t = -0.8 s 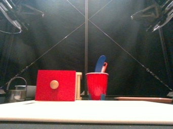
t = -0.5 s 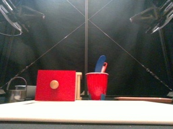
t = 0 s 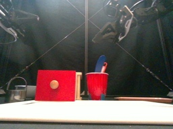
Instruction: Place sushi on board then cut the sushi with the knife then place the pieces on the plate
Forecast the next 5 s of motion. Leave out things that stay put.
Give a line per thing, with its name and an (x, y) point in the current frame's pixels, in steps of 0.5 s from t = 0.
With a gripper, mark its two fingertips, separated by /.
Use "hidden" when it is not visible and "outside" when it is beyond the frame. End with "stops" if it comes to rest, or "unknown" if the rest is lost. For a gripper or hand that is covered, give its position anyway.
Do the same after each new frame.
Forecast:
green toy sushi roll: hidden hidden hidden hidden hidden hidden hidden hidden (71, 59) (83, 52) (94, 45)
left gripper: (39, 18)/(38, 20) (38, 20)/(37, 22) (38, 22)/(37, 23) (38, 24)/(37, 25) (38, 27)/(37, 29) (38, 28)/(37, 30) (38, 29)/(37, 31) (38, 30)/(37, 31) (39, 28)/(38, 30) (41, 25)/(41, 27) (44, 22)/(43, 24)
right gripper: (92, 41)/(94, 42) (81, 47)/(88, 51) (69, 53)/(82, 60) (58, 60)/(76, 69) (49, 65)/(69, 69) (48, 71)/(70, 74) (49, 76)/(68, 77) (55, 68)/(68, 69) (65, 52)/(77, 52) (78, 45)/(88, 43) (90, 37)/(100, 35)

